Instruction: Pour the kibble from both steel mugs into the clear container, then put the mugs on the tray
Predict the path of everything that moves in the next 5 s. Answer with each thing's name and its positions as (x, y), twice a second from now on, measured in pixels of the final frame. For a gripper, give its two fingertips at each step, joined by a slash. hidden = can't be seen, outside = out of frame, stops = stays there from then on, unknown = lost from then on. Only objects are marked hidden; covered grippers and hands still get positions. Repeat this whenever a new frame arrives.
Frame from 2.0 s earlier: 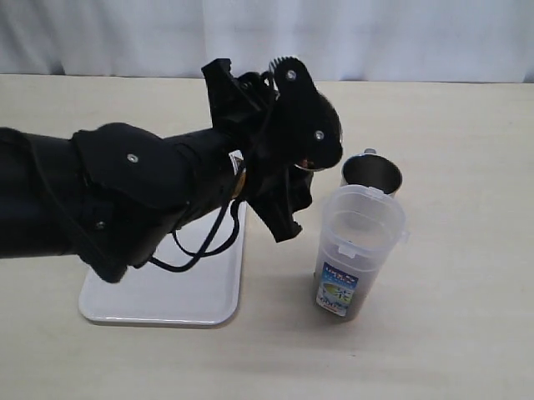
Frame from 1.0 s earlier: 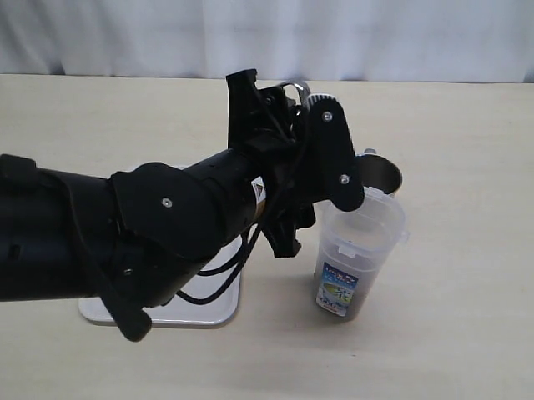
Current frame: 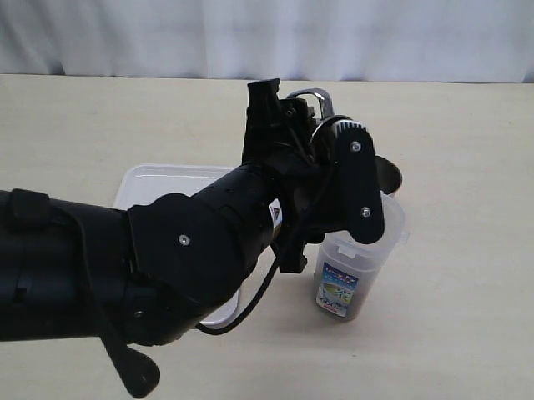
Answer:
steel mug: (318, 148) (325, 145) (336, 149) (340, 152) (344, 148) (347, 148) (343, 148) (341, 148) (342, 147) (344, 146) (346, 144)
robot's left gripper: (307, 126)/(317, 184) (314, 115)/(319, 174) (335, 115)/(325, 172) (342, 120)/(323, 174) (354, 115)/(330, 167) (363, 116)/(331, 166) (361, 124)/(326, 169) (361, 124)/(323, 166) (363, 121)/(321, 161) (368, 122)/(323, 161) (379, 128)/(329, 163)

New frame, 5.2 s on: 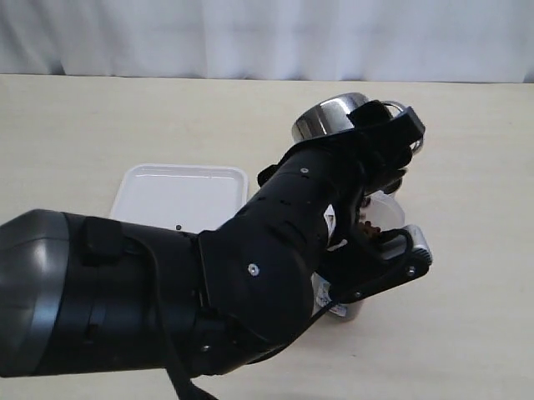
steel mug: (347, 143) (364, 135) (366, 143) (359, 142) (352, 133) (357, 140) (370, 157) (343, 115) (260, 74) (167, 102) (144, 146)
robot's left gripper: (376, 125)/(325, 159) (400, 109)/(344, 143) (398, 114)/(339, 143) (398, 127)/(336, 150) (392, 117)/(328, 142) (412, 138)/(348, 161) (407, 140)/(342, 161) (384, 107)/(330, 146) (241, 31)/(254, 100) (134, 83)/(168, 118) (147, 142)/(175, 169)

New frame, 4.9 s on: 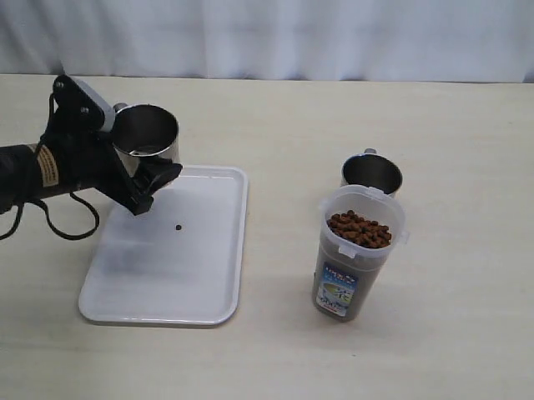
steel mug: (145, 142) (137, 162) (146, 176) stops
robot's left gripper: (147, 136)/(175, 164) (142, 155)/(168, 178) (149, 167)/(173, 190) (150, 164)/(175, 192) (109, 118)/(140, 131) outside outside outside outside outside outside

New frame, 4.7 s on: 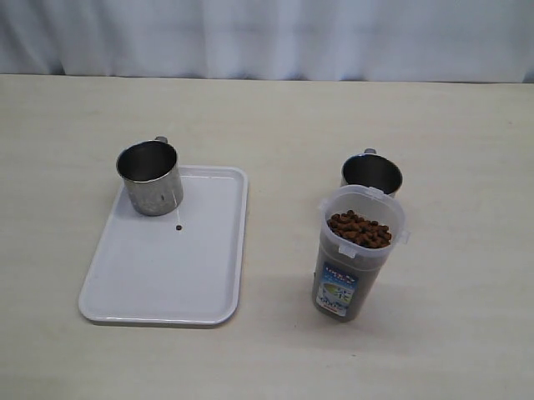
robot's right gripper: outside outside outside outside outside outside outside outside (435, 207)/(491, 194) (413, 208)/(461, 185) (395, 212)/(426, 180)

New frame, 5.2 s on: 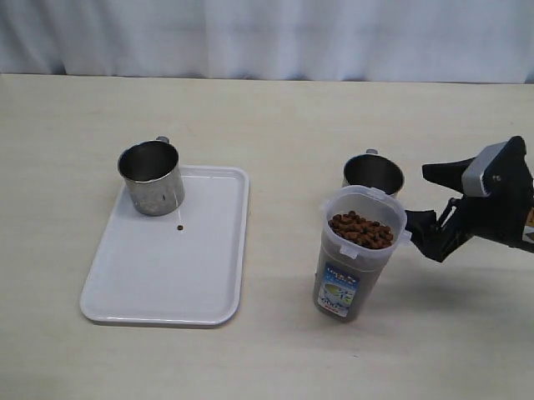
steel mug: (370, 187) (370, 187) (374, 177) (381, 153) (389, 129) (327, 111) (219, 96) (120, 149) (90, 175) (108, 194) (113, 210)
robot's right gripper: (388, 205)/(417, 174) (371, 208)/(395, 179) (358, 201)/(383, 171) (358, 196)/(383, 166) (367, 167)/(391, 140) (386, 72)/(417, 37) (211, 110)/(238, 56) (92, 173)/(126, 123) (75, 187)/(112, 147) (93, 204)/(129, 170) (98, 219)/(133, 186)

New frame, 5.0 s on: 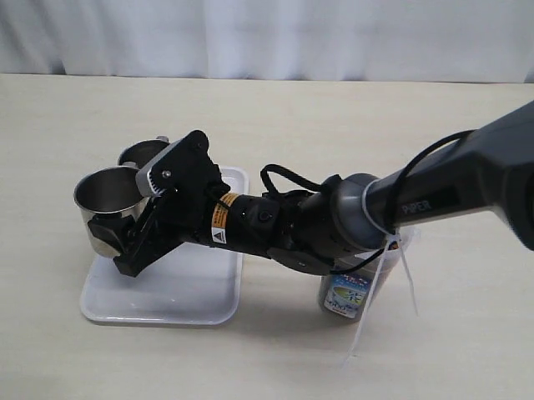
steel mug: (113, 210) (113, 210) (124, 128) (222, 138) (217, 166) (215, 185) (200, 188) stops
robot's right gripper: (98, 219)/(133, 186) (97, 218)/(133, 186) (116, 130)/(147, 95) (217, 149)/(225, 115) (216, 178)/(219, 145) (216, 193)/(218, 160) (196, 199)/(200, 165) (196, 196)/(202, 159) (208, 141)/(219, 108) (276, 54)/(286, 47) outside

